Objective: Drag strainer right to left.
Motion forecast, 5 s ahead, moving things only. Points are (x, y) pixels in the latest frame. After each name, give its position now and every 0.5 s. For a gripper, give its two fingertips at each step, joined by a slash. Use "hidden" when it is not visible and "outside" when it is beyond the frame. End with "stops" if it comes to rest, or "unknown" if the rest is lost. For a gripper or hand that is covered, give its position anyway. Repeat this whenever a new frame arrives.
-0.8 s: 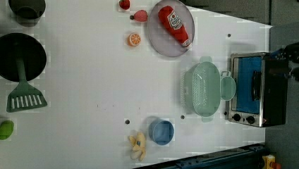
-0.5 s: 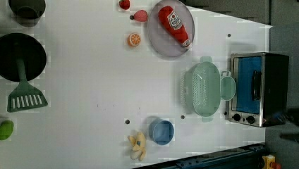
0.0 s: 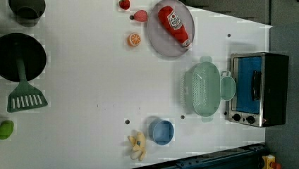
green oval strainer: (203, 89) (203, 89) (202, 89) (202, 88) (198, 88) (189, 89) (175, 92) (161, 92) (148, 92) (139, 90) (129, 89)
black robot gripper: outside (238, 83)/(245, 103) (220, 81)/(225, 100) (201, 79)/(204, 98) (187, 79)/(189, 97) (178, 79)/(181, 98) (164, 81)/(165, 101) (148, 79)/(149, 100) (132, 77)/(134, 99) (122, 74)/(123, 98) (111, 74)/(113, 98)

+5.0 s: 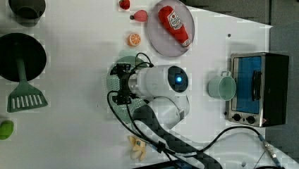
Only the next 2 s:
green oval strainer: (129, 89) (122, 92) (115, 95) stops
black robot gripper: (111, 73)/(113, 98) (104, 79)/(108, 104) (104, 84)/(110, 108) (192, 67)/(195, 92) (280, 50)/(280, 76)

